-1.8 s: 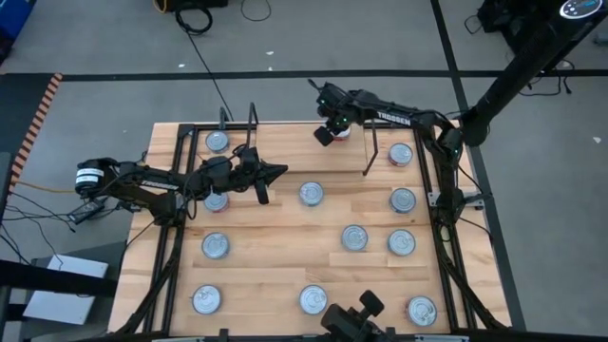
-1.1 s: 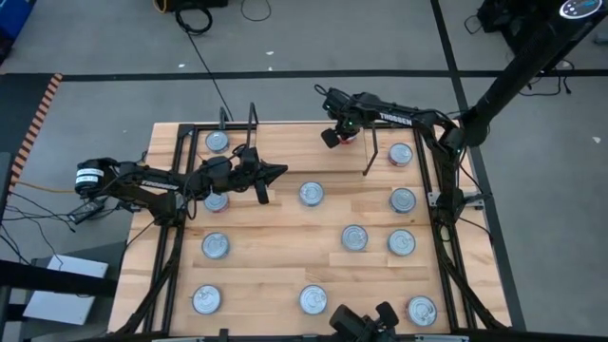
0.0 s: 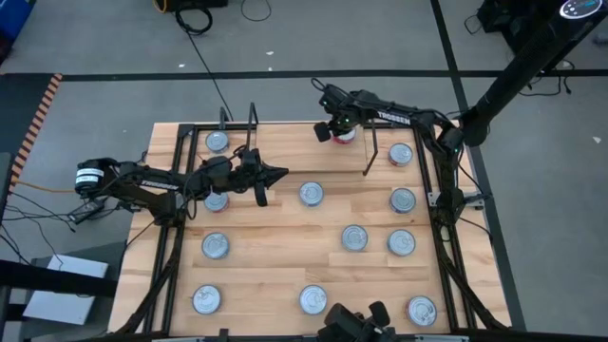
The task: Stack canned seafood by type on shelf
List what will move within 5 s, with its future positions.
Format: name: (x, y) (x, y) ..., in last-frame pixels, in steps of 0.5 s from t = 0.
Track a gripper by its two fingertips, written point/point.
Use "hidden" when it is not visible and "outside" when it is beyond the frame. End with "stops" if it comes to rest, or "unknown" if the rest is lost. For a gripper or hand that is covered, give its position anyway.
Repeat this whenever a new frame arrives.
robot's left gripper: (288, 171)/(288, 171) (288, 171)/(288, 171) (288, 171)/(288, 171) (288, 173)/(288, 173) (286, 170)/(286, 170) (281, 173)/(281, 173) (281, 181)/(281, 181) (285, 184)/(285, 184) (250, 166)/(250, 166) (223, 135)/(223, 135) (215, 136)/(215, 136)
robot's right gripper: (334, 134)/(334, 134) (320, 132)/(321, 132) (328, 136)/(329, 136) (330, 136)/(330, 136) (329, 130)/(329, 129) (310, 150)/(310, 150) (308, 195)/(308, 195) (348, 199)/(348, 199) (350, 186)/(350, 186) (344, 188)/(344, 188) (344, 188)/(344, 188)

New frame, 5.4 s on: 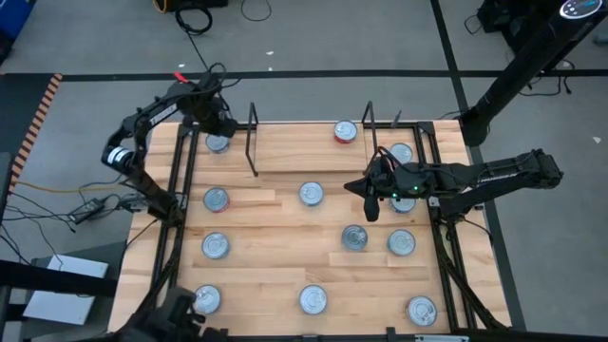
blue-labeled can: (218, 142) (218, 142) (217, 143) (215, 150) (214, 158) (216, 166) (218, 171) hidden hidden hidden hidden
red-labeled can: (216, 200) (216, 200) (216, 200) (216, 200) (216, 200) (216, 200) (216, 200) (216, 200) (210, 200) (205, 200) (202, 199)
robot's left gripper: (220, 137)/(220, 137) (221, 139)/(221, 139) (219, 142)/(219, 142) (214, 154)/(214, 154) (216, 158)/(216, 158) (219, 169)/(219, 169) (225, 174)/(225, 174) (233, 193)/(233, 193) (233, 197)/(233, 197) (218, 200)/(218, 200) (223, 180)/(223, 180)

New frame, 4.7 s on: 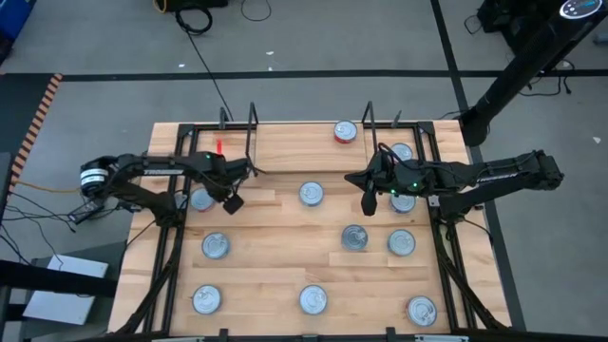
blue-labeled can: hidden hidden hidden hidden (264, 213) (280, 222) (299, 233) (303, 236) (303, 237) (303, 237) hidden
robot's left gripper: (224, 196)/(224, 196) (223, 174)/(223, 174) (221, 179)/(221, 179) (227, 200)/(227, 200) (256, 216)/(257, 216) (281, 236)/(281, 236) (291, 235)/(291, 235) (286, 227)/(286, 227) (279, 222)/(279, 222) (277, 223)/(277, 223) (278, 216)/(278, 216)
robot's right gripper: (345, 178)/(345, 178) (345, 178)/(345, 177) (344, 177)/(344, 177) (344, 177)/(344, 177) (344, 179)/(344, 179) (343, 192)/(343, 191) (344, 196)/(344, 195) (333, 214)/(333, 214) (313, 227)/(313, 225) (308, 239)/(313, 231) (300, 247)/(311, 232)

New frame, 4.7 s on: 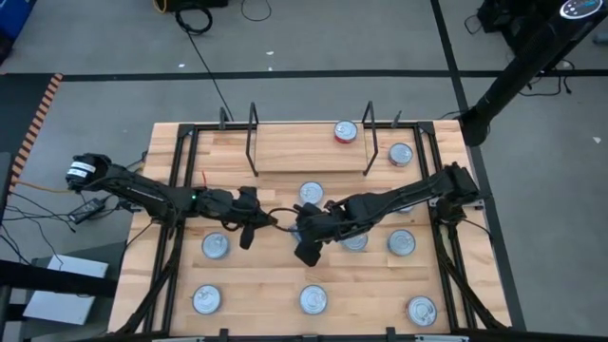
blue-labeled can: (303, 237) hidden hidden hidden hidden hidden (305, 133) stops
robot's left gripper: (278, 221)/(278, 221) (278, 216)/(278, 216) (277, 215)/(277, 215) (277, 214)/(277, 214) (278, 209)/(278, 209) (279, 206)/(279, 206) (278, 205)/(278, 205) stops
robot's right gripper: (303, 243)/(310, 232) (298, 240)/(310, 225) (294, 235)/(307, 220) (296, 230)/(301, 223) (293, 204)/(299, 198) (296, 145)/(304, 143) (308, 129)/(316, 128) (311, 130)/(319, 130) (313, 132)/(325, 130) (312, 130)/(315, 129) (312, 139)/(313, 139)

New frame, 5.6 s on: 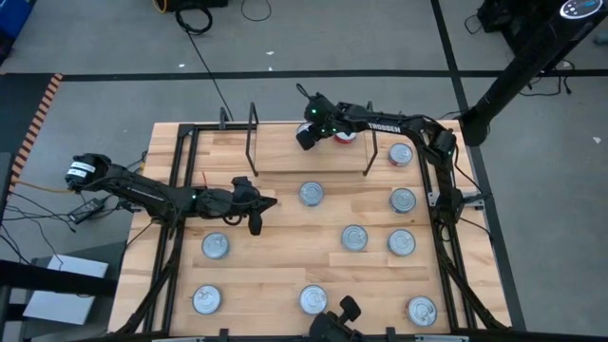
silver pull-tab can: (402, 242) (402, 242) (402, 242) (402, 242) (402, 242) (402, 242) (402, 242) (402, 242) (401, 242) (397, 248) (367, 270)
robot's right gripper: (310, 133)/(311, 133) (311, 142)/(312, 142) (322, 192)/(322, 192) (374, 242)/(374, 242) (391, 256)/(394, 250) (388, 261)/(393, 254) (377, 277)/(377, 276) (379, 274)/(380, 272) (391, 258)/(396, 251) (386, 264)/(387, 263) (363, 288)/(363, 287)

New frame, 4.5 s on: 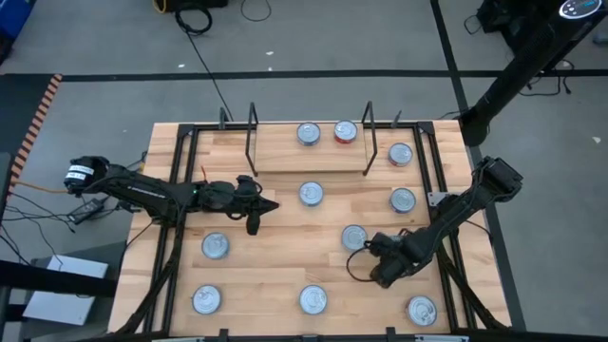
silver pull-tab can: (397, 248) (367, 270) (361, 275) (347, 275) (343, 275) (332, 266) (314, 251) (310, 247) (305, 243) (302, 239) (299, 238)
robot's left gripper: (279, 206)/(279, 206) (278, 206)/(278, 206) (278, 208)/(278, 208) (279, 212)/(279, 212) (289, 224)/(289, 224) (298, 233)/(298, 233) (306, 234)/(306, 235) (303, 227)/(303, 227) (299, 220)/(299, 220) (304, 223)/(304, 223) (303, 226)/(303, 226)
robot's right gripper: (386, 264)/(387, 263) (363, 288)/(363, 287) (384, 284)/(384, 283) (356, 264)/(356, 263) (358, 280)/(358, 279) (344, 280)/(344, 279) (327, 260)/(327, 259) (316, 265)/(316, 264) (305, 257)/(305, 257) (308, 255)/(308, 255) (304, 248)/(304, 247)

